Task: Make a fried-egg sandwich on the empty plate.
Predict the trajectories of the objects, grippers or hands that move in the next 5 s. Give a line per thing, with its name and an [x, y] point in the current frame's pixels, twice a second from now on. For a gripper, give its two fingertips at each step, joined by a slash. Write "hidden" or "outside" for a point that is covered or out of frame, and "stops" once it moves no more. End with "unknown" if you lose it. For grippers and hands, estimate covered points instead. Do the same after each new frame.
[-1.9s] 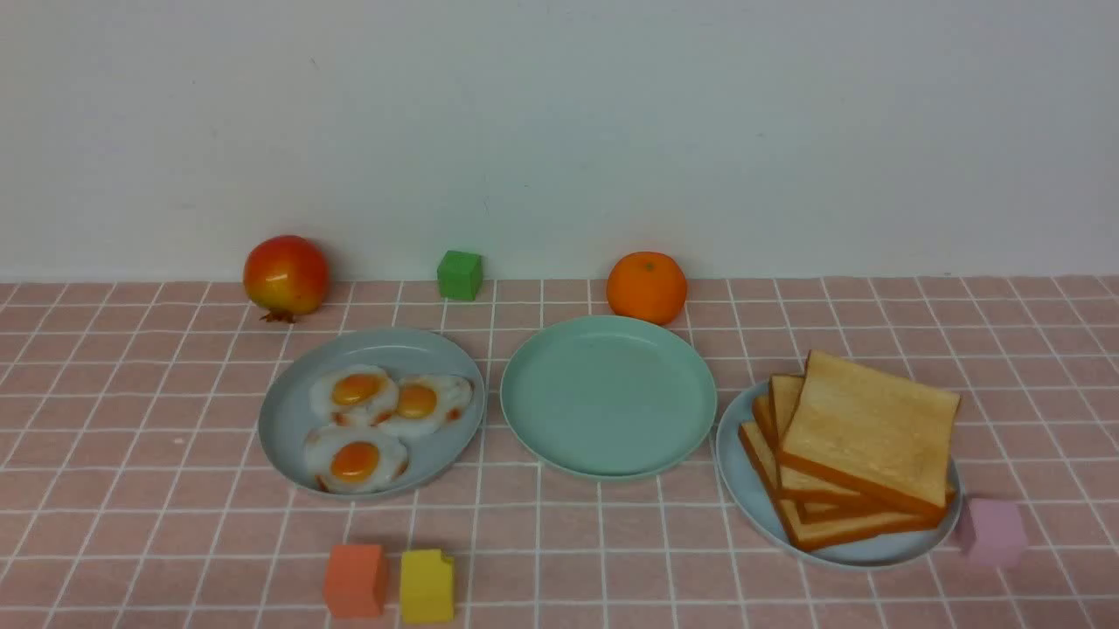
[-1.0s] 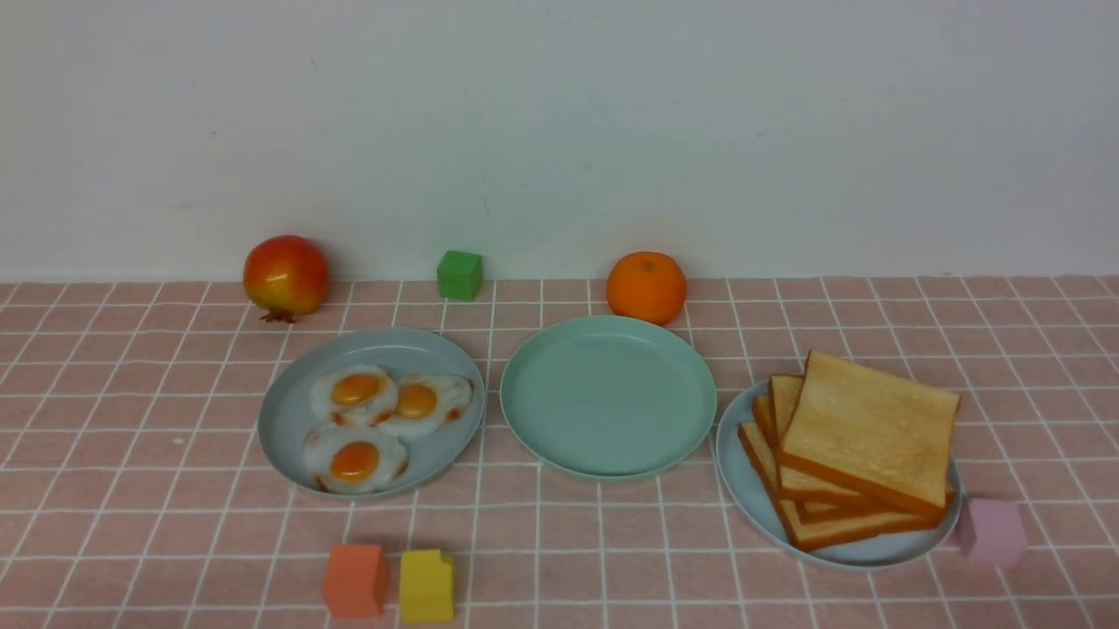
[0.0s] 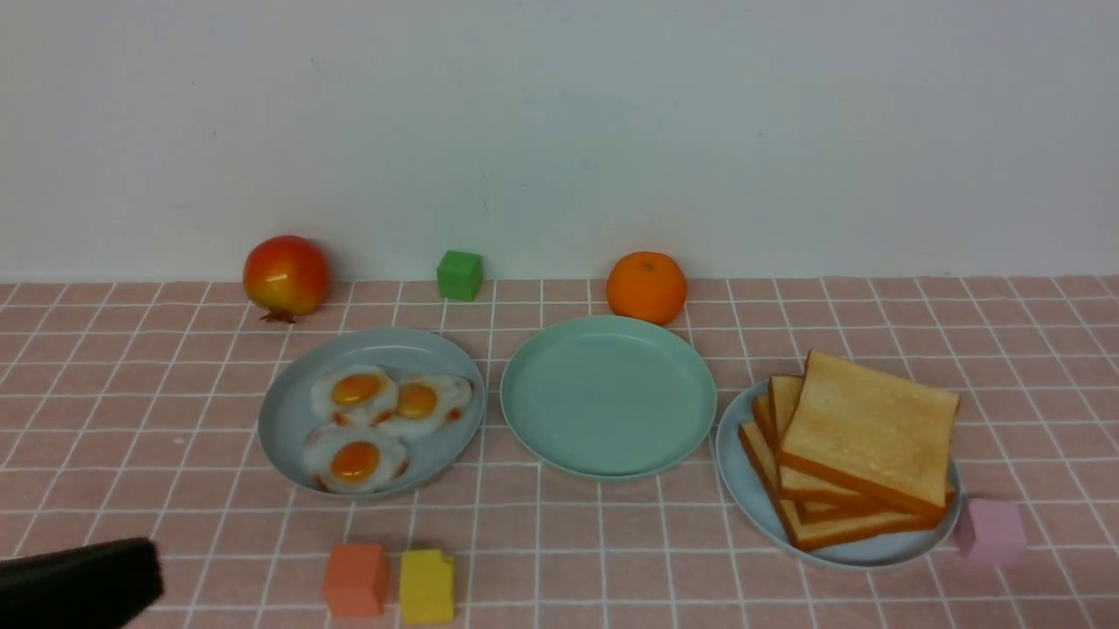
toast slice: [869, 433] [869, 433] [869, 433] [869, 433] [869, 433] [869, 433] [871, 433] [876, 432] [886, 439] [682, 363] [617, 376]
robot's left gripper: [123, 568]/[125, 568] [209, 544]/[211, 544] [226, 567]/[228, 568] [254, 607]/[256, 608] outside outside outside outside outside [240, 566]/[242, 568] [162, 569]/[163, 571]
robot's right gripper: outside outside outside outside [978, 521]/[991, 512] [807, 482]/[847, 436] [797, 476]/[829, 432] [801, 470]/[824, 433] [816, 440]/[822, 429] [626, 361]/[632, 349] [565, 390]/[568, 379]

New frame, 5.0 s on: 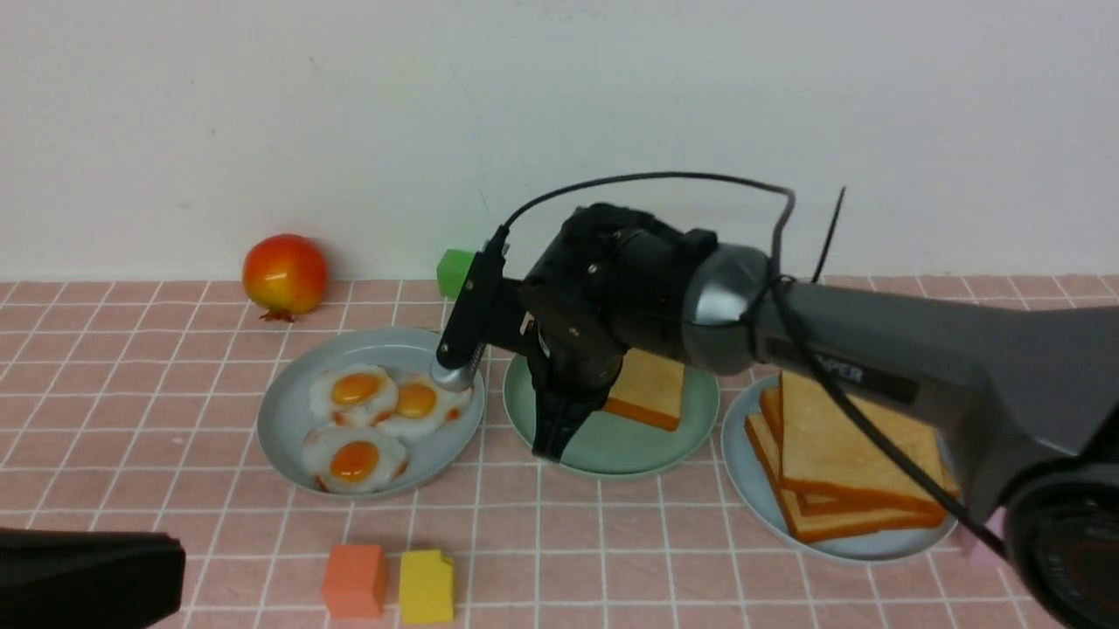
fried egg: [355, 395] [355, 395] [355, 395] [355, 395] [355, 395] hidden hidden [304, 394] [371, 377] [542, 390] [607, 379]
robot's left gripper: [162, 569]/[163, 571] [160, 586]/[162, 588] [247, 595]/[249, 596] [367, 497]/[369, 498] [357, 380]/[374, 388] [352, 386]/[383, 418] [357, 396]/[375, 417] [364, 392]/[365, 393] [379, 345]/[380, 346] [603, 389]/[603, 391] [668, 378]/[669, 379]
robot's right gripper: [565, 390]/[568, 379] [557, 413]/[567, 381] [633, 346]/[671, 302] [1117, 515]/outside outside outside outside outside outside outside outside

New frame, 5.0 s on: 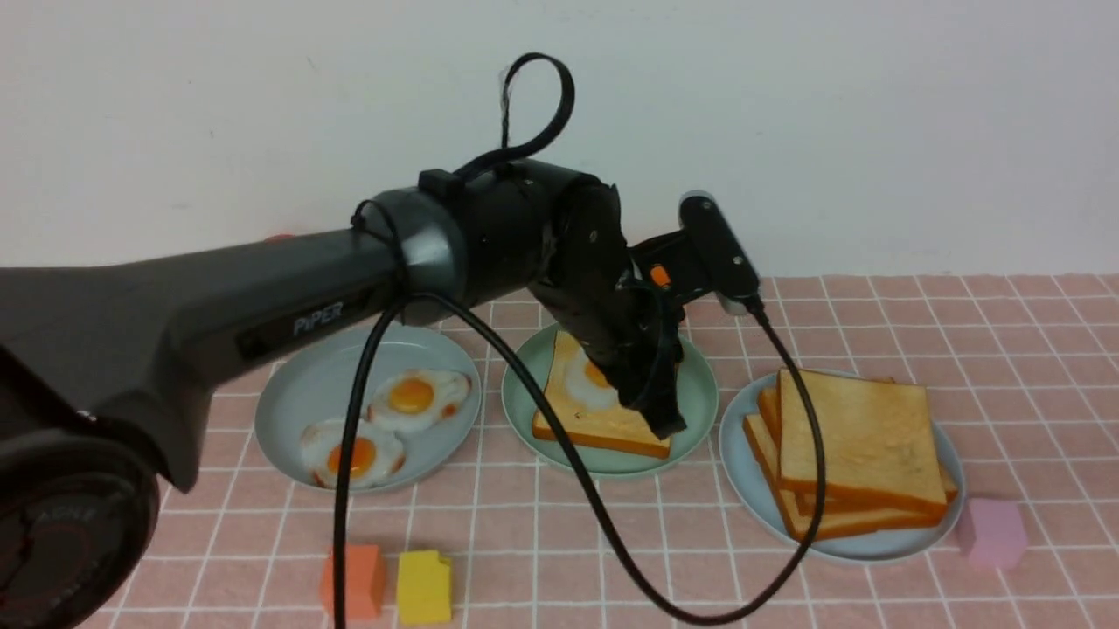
toast slice: [858, 439] [858, 439] [858, 439] [858, 439] [858, 439] [858, 439] [858, 439] [858, 439] [869, 433] [871, 426] [860, 390]
robot's left gripper: [668, 378]/[669, 379] [674, 399]/[675, 400] [681, 345]/[681, 346] [664, 377]/[665, 378] [661, 368]/[668, 386] [668, 322]/[679, 331] [429, 364]/[431, 366] [209, 537]/[210, 540] [262, 617]/[264, 620] stops
robot's right gripper: outside outside outside outside outside outside [914, 467]/[927, 454] [800, 485]/[835, 431] [829, 489]/[856, 442] [833, 481]/[846, 457] [827, 416]/[832, 406]

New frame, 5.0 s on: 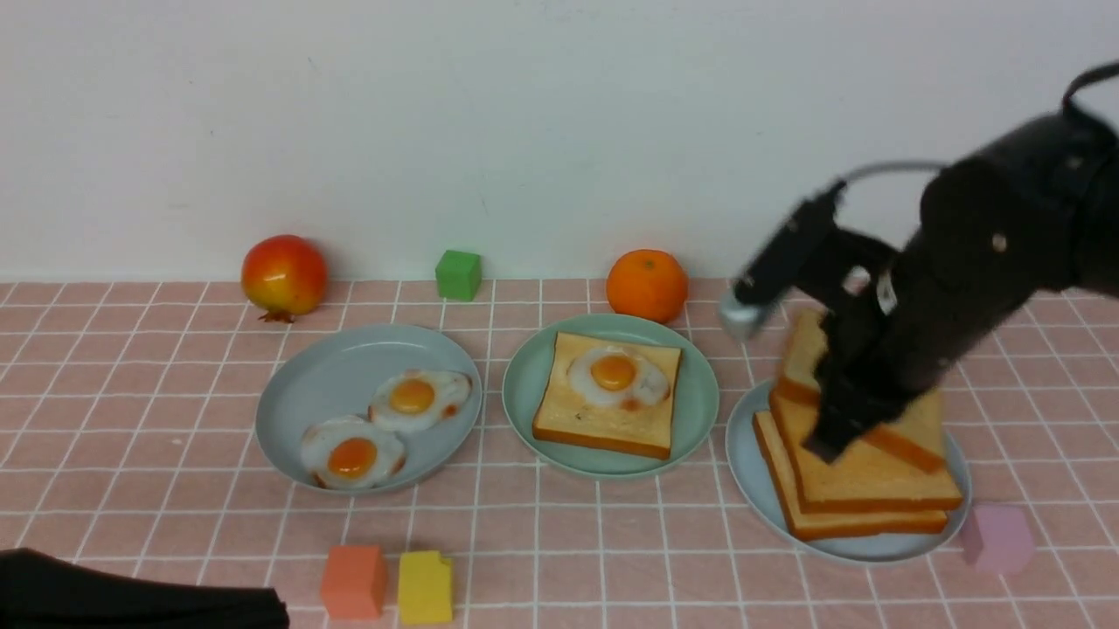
toast slice: [860, 390] [645, 363] [631, 371] [622, 374] stops
robot's left gripper: [262, 624]/[263, 627] [259, 615]/[260, 618] [259, 600]/[261, 603] [259, 600]/[260, 603] [259, 601]/[260, 604] [253, 597]/[255, 600] outside outside outside outside outside
robot's right gripper: [827, 416]/[832, 406] [617, 371]/[622, 362] [584, 391]/[588, 383] [582, 402]/[585, 395] [583, 432]/[603, 390] [613, 285]/[641, 258] [900, 460]/[900, 460] [954, 514]/[955, 513] [1074, 455]/[1075, 455] outside outside

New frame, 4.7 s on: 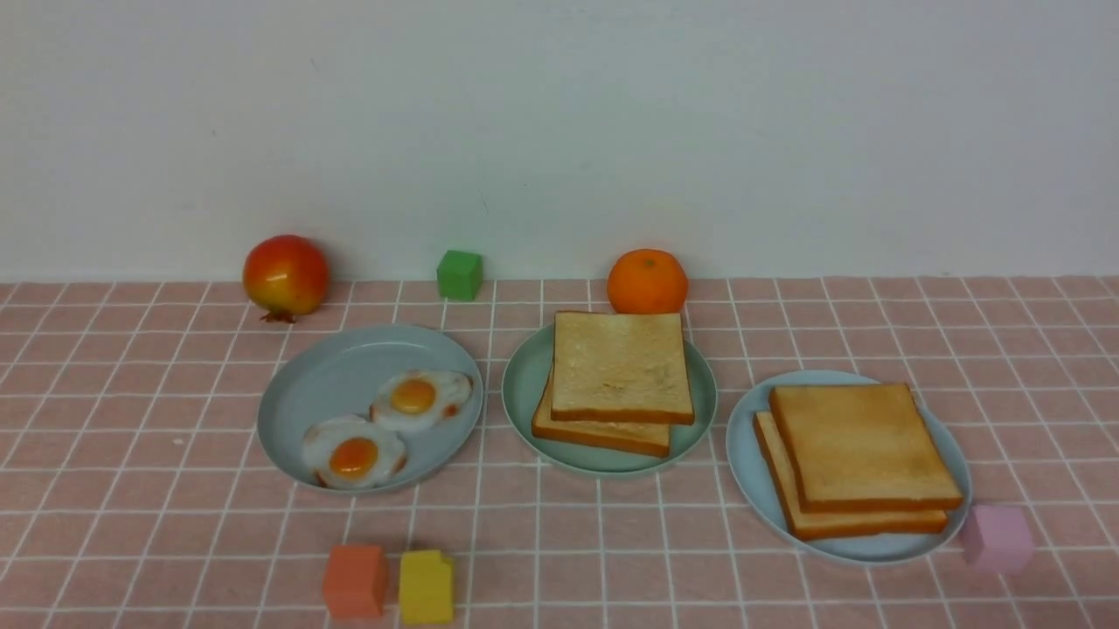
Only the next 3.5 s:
robot's left gripper: outside outside outside [141, 586]/[143, 588] outside stops

